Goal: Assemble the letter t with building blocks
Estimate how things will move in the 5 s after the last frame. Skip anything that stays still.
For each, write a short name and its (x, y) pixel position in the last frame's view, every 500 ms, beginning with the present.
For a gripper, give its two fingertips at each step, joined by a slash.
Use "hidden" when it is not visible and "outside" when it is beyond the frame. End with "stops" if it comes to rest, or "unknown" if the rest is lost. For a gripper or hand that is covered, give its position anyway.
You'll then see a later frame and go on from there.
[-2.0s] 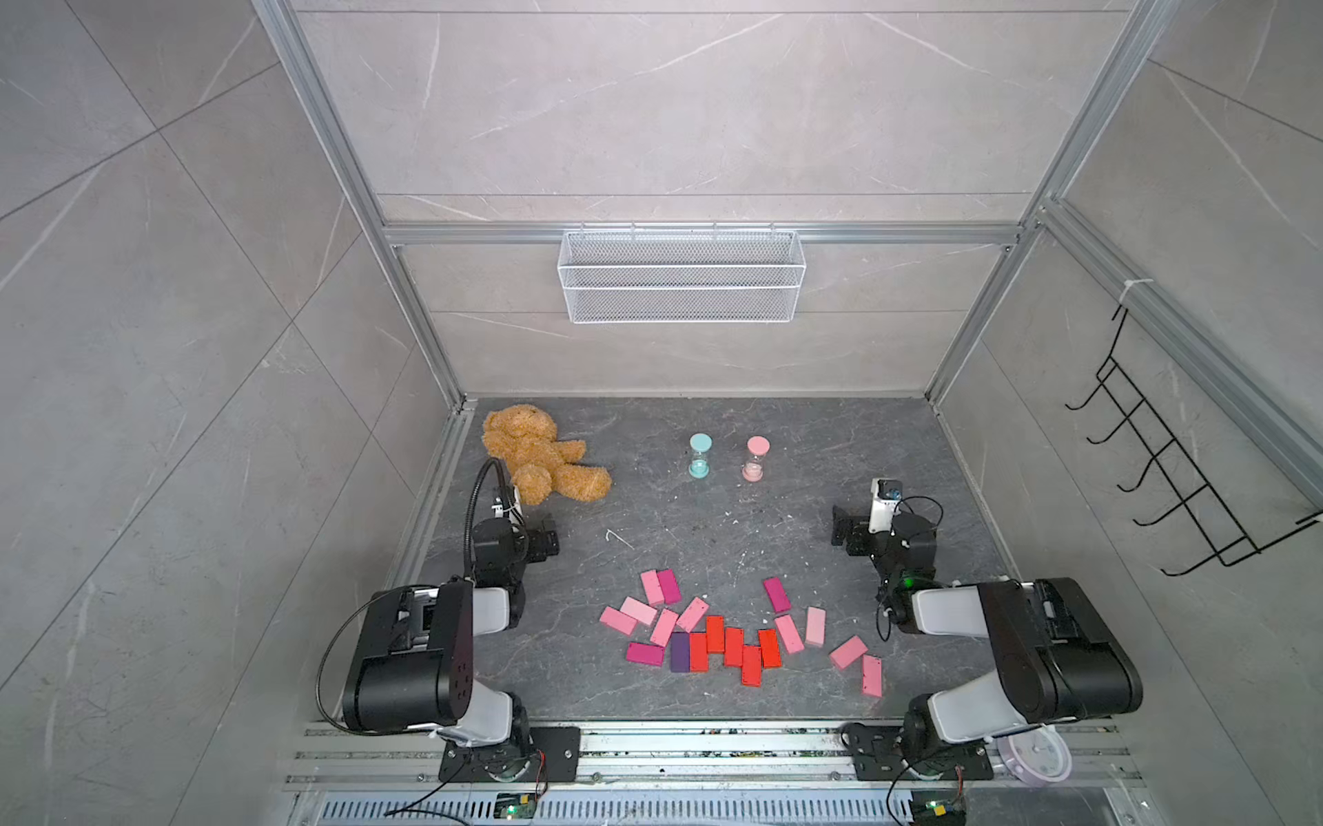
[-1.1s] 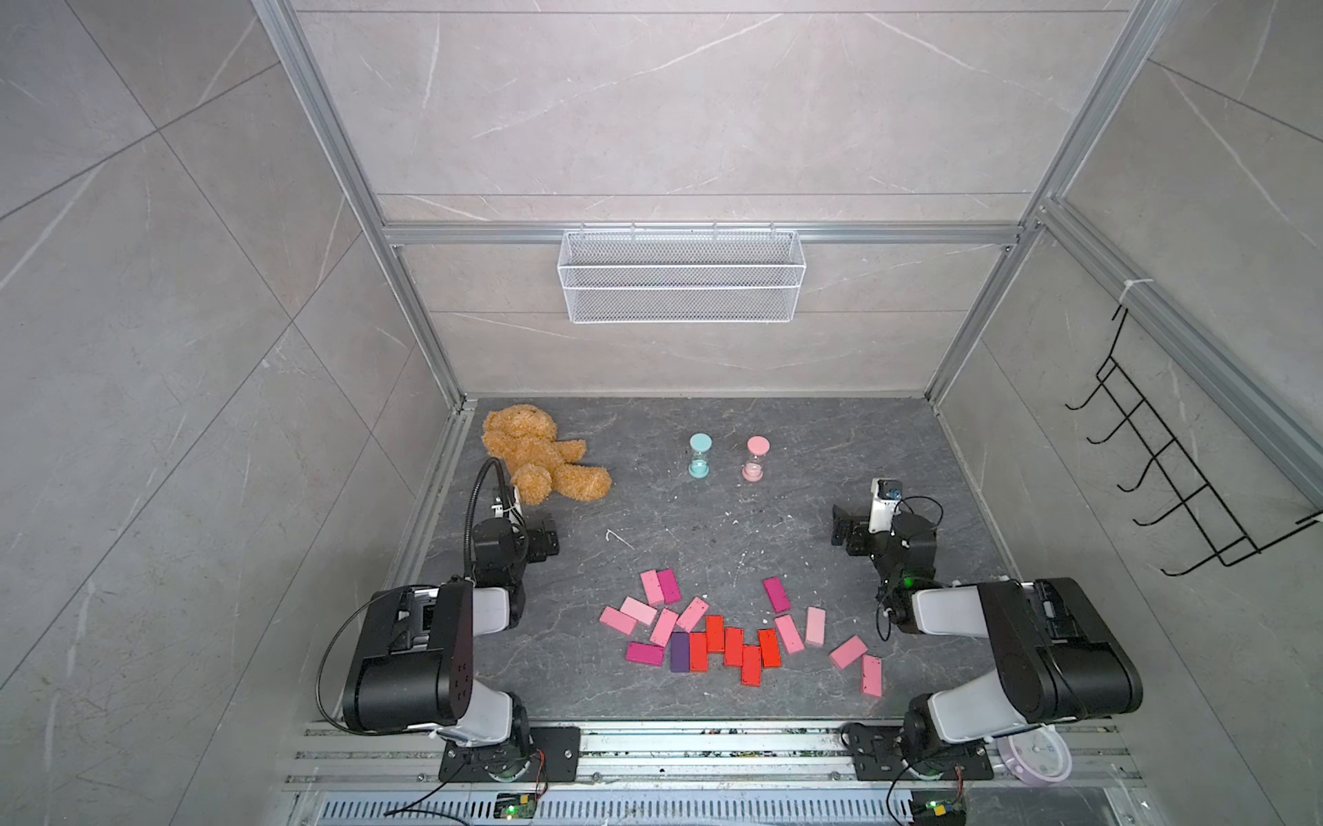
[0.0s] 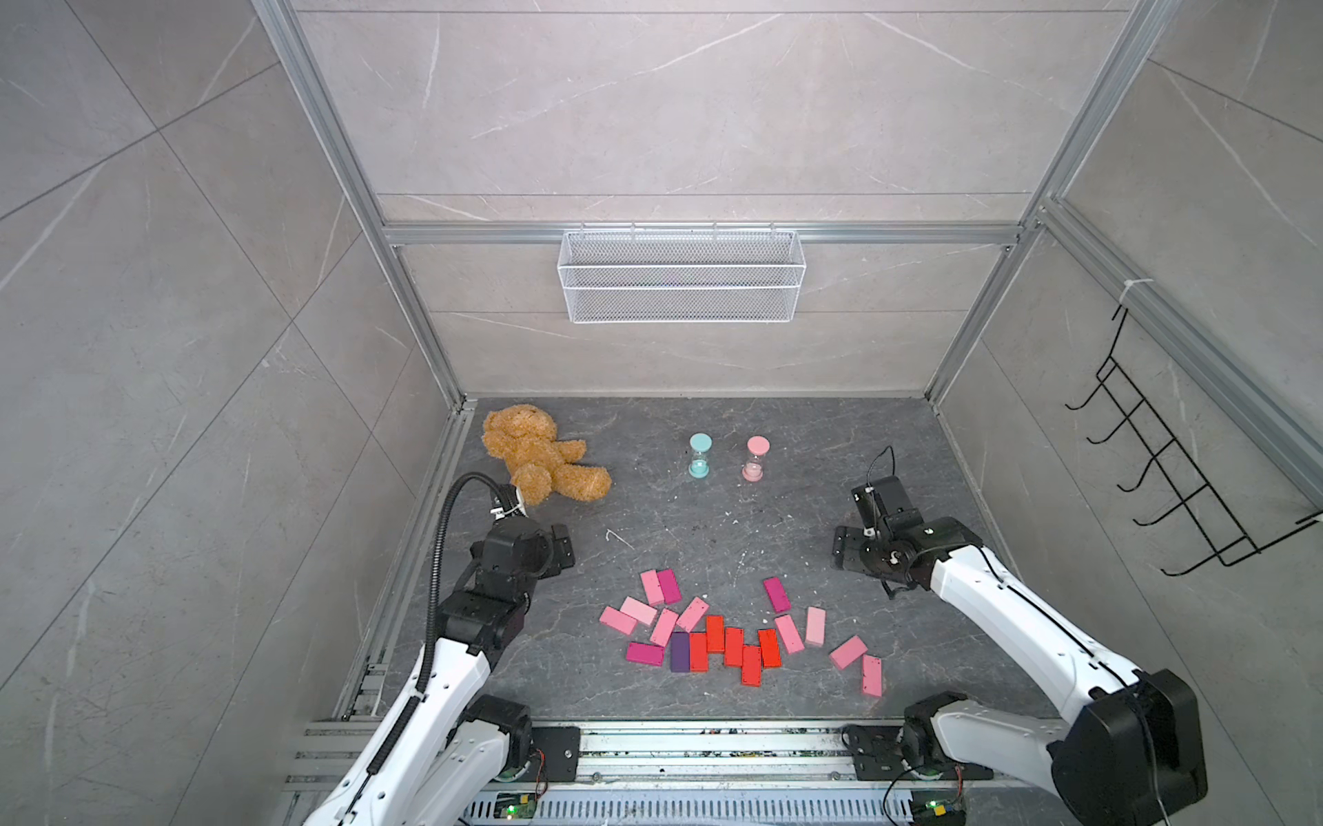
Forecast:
robot's right gripper: (837, 551)/(883, 561) (847, 628)/(881, 641) (857, 661)/(885, 674) (855, 666)/(884, 679) (853, 668)/(881, 682) (844, 662)/(870, 676) (859, 659)/(894, 681) (853, 670)/(886, 693) (844, 669)/(879, 694) stops

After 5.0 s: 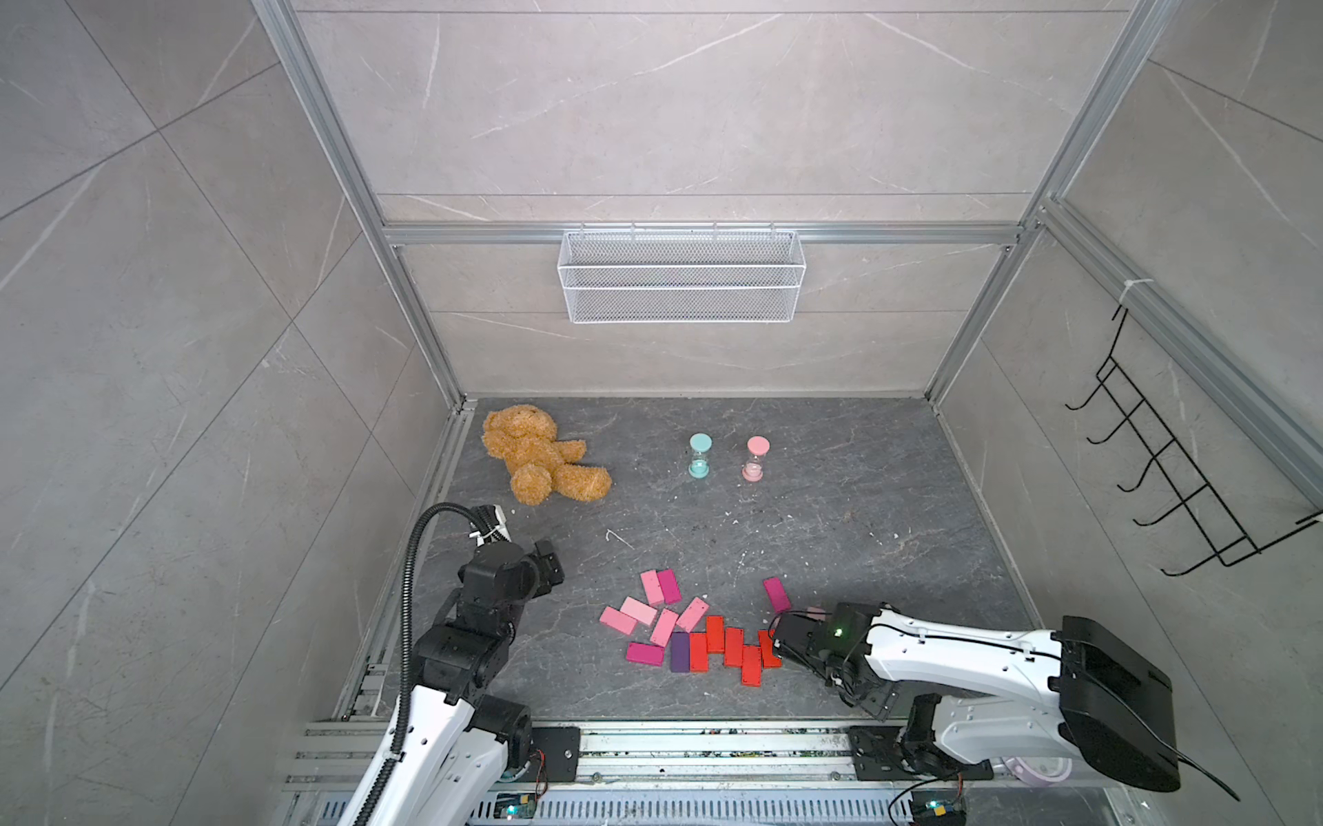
pink block: hidden hidden (843, 640) (845, 633) (844, 625) (841, 615) (837, 607) hidden hidden hidden hidden
robot's right gripper: (838, 667)/(882, 697) (842, 670)/(881, 702) (834, 661)/(868, 682) (826, 652)/(853, 670) (829, 638)/(849, 657) (832, 634)/(849, 651) (825, 637)/(842, 648) (801, 651)/(827, 660) (799, 650)/(825, 660) (802, 642)/(829, 652) (811, 638)/(828, 644)

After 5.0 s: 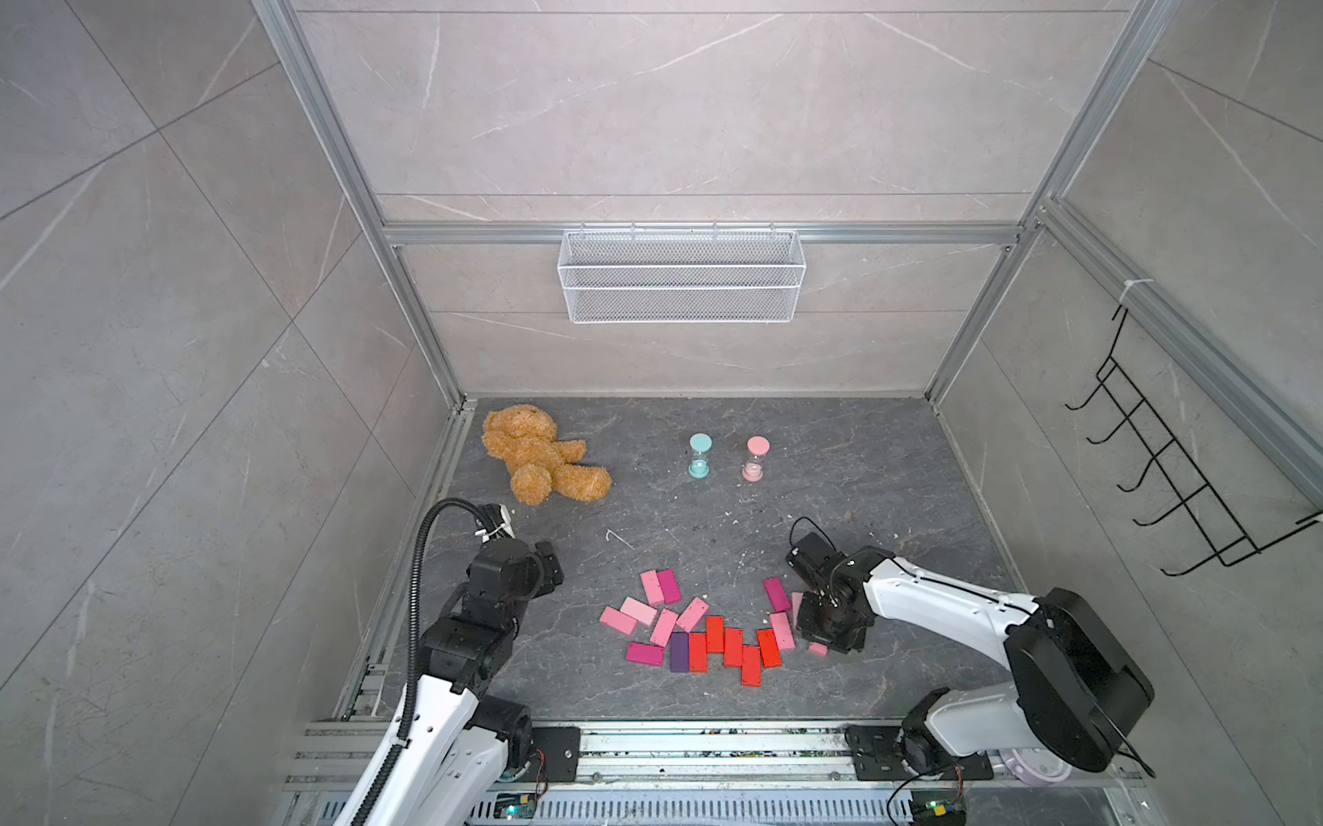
pink block: (819, 638) hidden hidden (814, 510) stops
robot's right gripper: (811, 638)/(828, 644) (803, 576)/(820, 579) (802, 513)/(818, 513) (806, 512)/(820, 512) (799, 517)/(814, 517) (804, 516)/(819, 517) (805, 518)/(820, 519) (800, 518)/(829, 521) (829, 572)/(866, 583) (813, 596)/(845, 614) (814, 585)/(838, 597)

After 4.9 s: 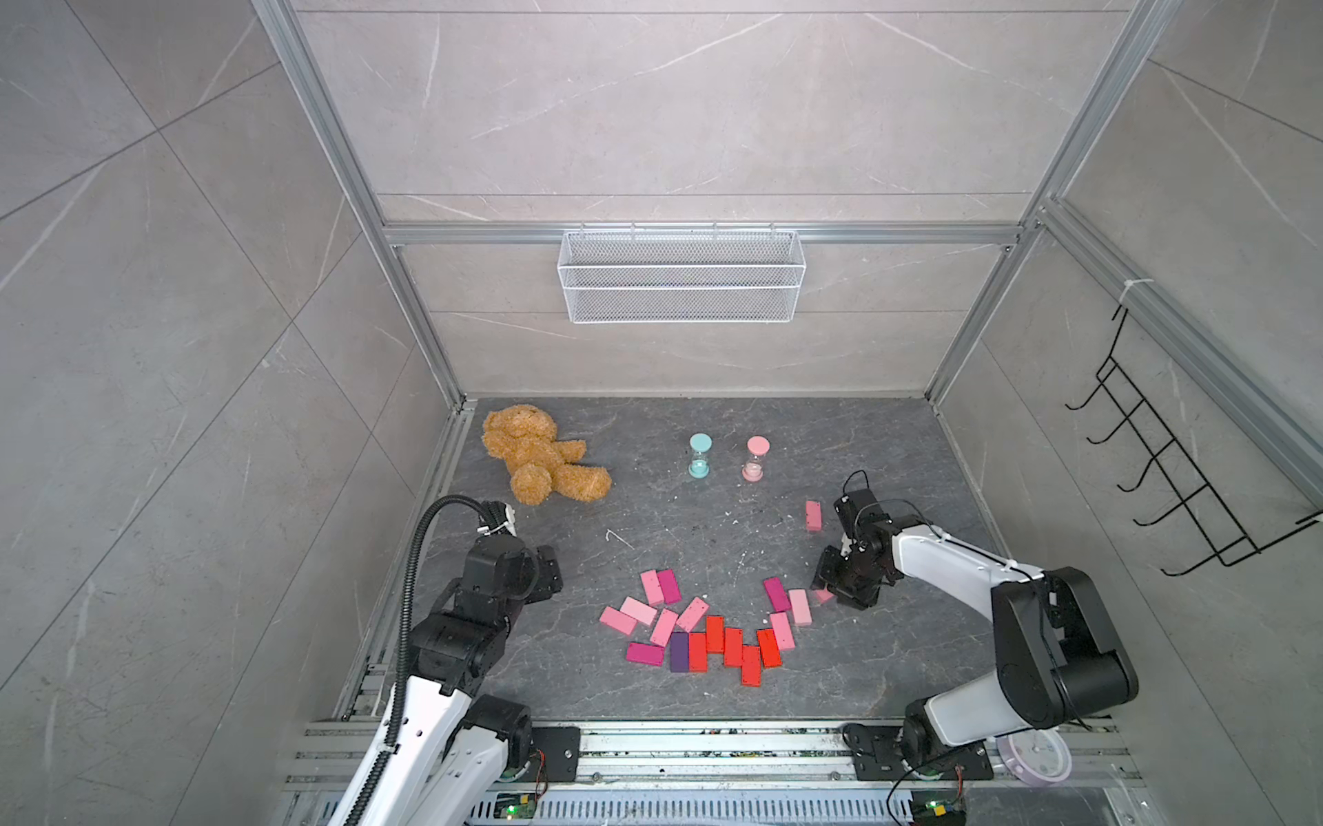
pink block: (831, 591) (832, 589) (833, 579) (830, 533) (814, 506) (792, 502) (790, 506) (788, 510) hidden hidden hidden
robot's right gripper: (812, 586)/(838, 600) (818, 578)/(843, 588) (825, 580)/(841, 585) (823, 542)/(839, 543) (796, 488)/(808, 481) (785, 503)/(792, 492) (780, 512)/(784, 500) (780, 517)/(783, 504) stops

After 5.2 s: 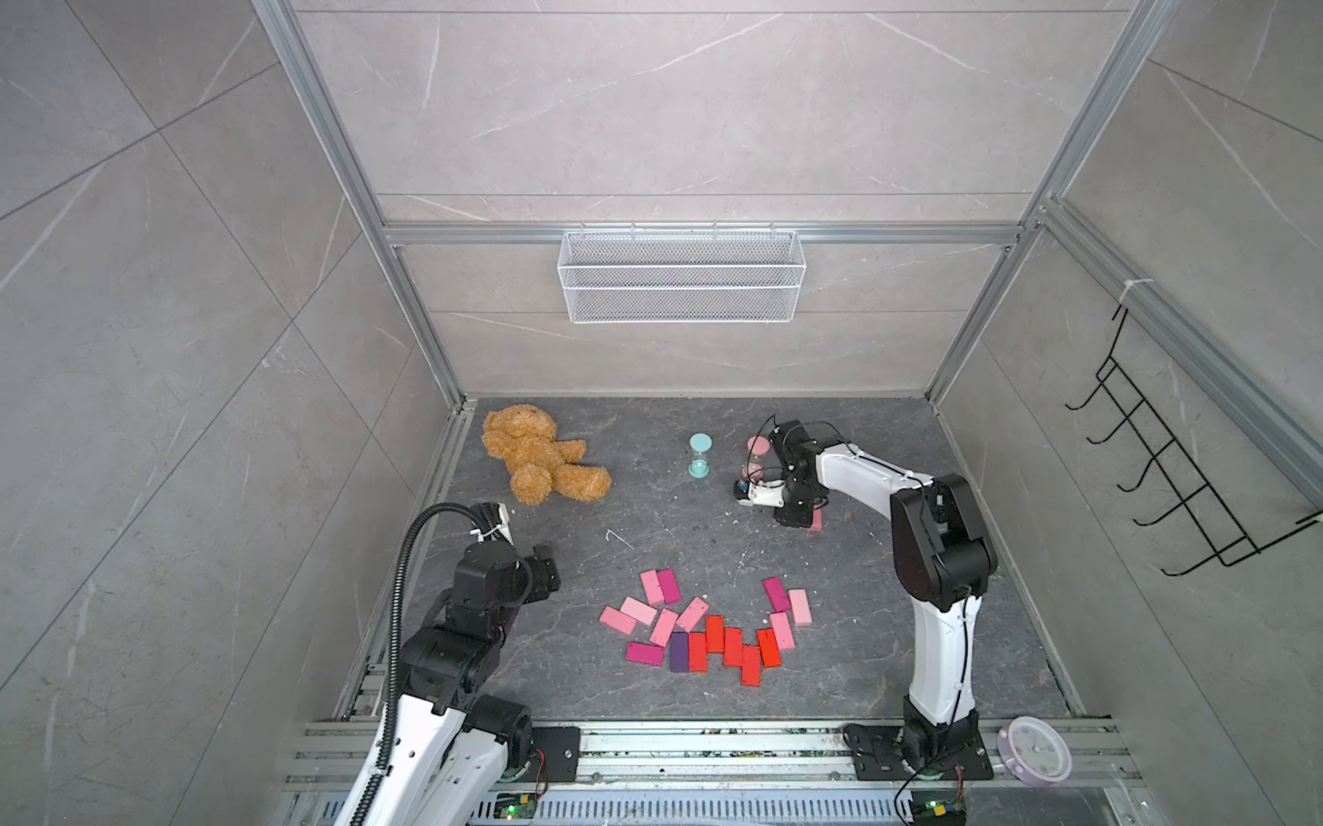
robot's right gripper: (785, 525)/(786, 511) (786, 525)/(787, 512) (788, 526)/(789, 513) (788, 528)/(789, 512) (787, 531)/(790, 506) (784, 517)/(790, 491) (790, 498)/(809, 478) (796, 586)/(822, 580) (796, 615)/(820, 614) stops

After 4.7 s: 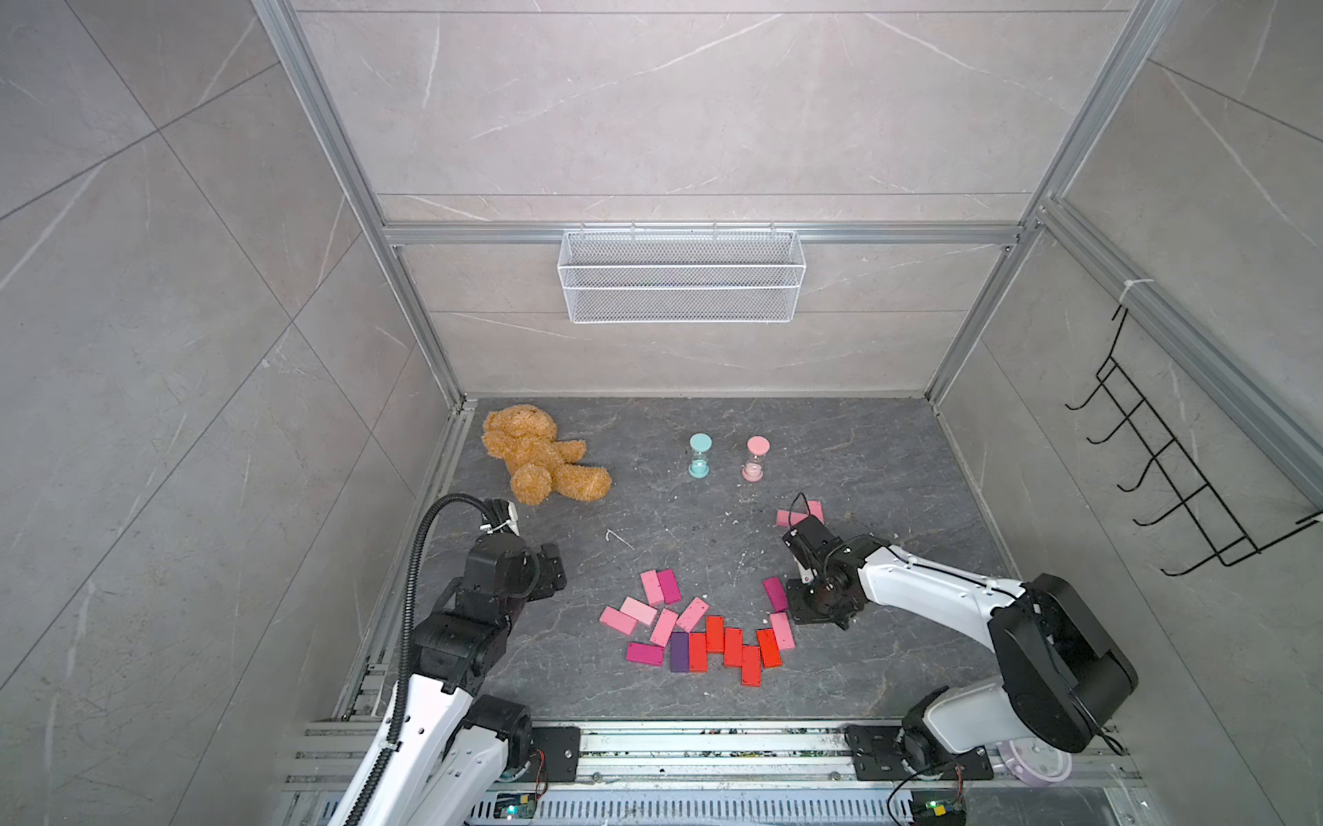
robot's right gripper: (792, 614)/(814, 613) (795, 608)/(812, 607) (800, 565)/(817, 562) (831, 505)/(847, 499) (834, 526)/(842, 513) (848, 526)/(852, 512) (846, 538)/(850, 524) (845, 537)/(849, 523) (843, 538)/(847, 524) stops

